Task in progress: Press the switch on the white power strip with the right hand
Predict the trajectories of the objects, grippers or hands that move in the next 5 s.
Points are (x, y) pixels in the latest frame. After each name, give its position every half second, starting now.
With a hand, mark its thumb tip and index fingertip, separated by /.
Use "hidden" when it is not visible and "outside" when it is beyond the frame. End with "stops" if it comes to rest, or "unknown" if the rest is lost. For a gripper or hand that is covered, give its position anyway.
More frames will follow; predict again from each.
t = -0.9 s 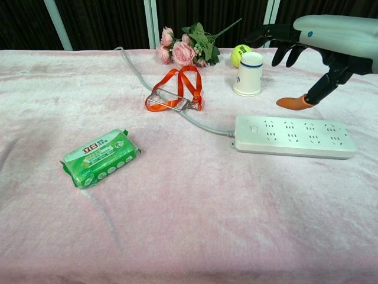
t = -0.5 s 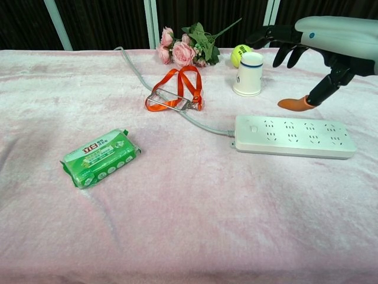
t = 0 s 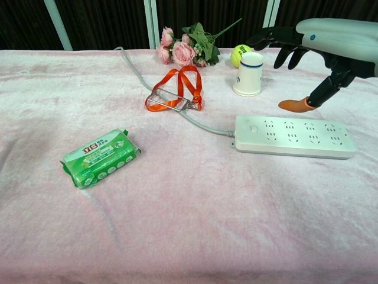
grey and black robot hand: (279, 105)/(246, 43) (289, 115)/(257, 67) (283, 127)/(251, 100) (281, 135)/(252, 117) (280, 137)/(254, 121) (280, 140)/(255, 126) (280, 143)/(255, 130) (280, 142)/(255, 130) (281, 141)/(255, 130) (314, 79)/(297, 27) outside

